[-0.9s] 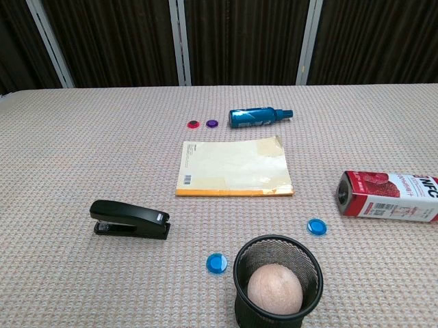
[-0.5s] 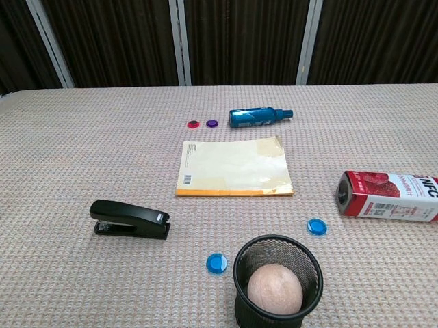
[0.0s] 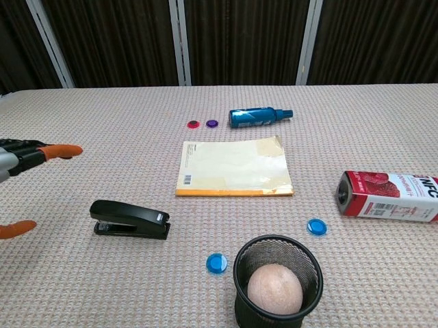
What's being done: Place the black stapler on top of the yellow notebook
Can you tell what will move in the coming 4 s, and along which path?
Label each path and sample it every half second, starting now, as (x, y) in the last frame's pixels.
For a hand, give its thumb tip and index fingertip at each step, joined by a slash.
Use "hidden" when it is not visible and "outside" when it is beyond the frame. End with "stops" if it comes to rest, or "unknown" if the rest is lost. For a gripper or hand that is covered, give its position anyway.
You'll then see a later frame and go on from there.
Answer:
black stapler: (130, 219) (130, 219) (133, 212) (138, 189) (182, 146) (219, 151) (227, 167) stops
robot hand with orange fingertips: (35, 224)/(81, 150) (98, 233)/(138, 178) (124, 223)/(142, 187) (143, 197)/(147, 172) (186, 153)/(187, 129) (223, 156)/(223, 134) (227, 170)/(243, 132) (181, 158)/(210, 85) (47, 168)/(82, 85)

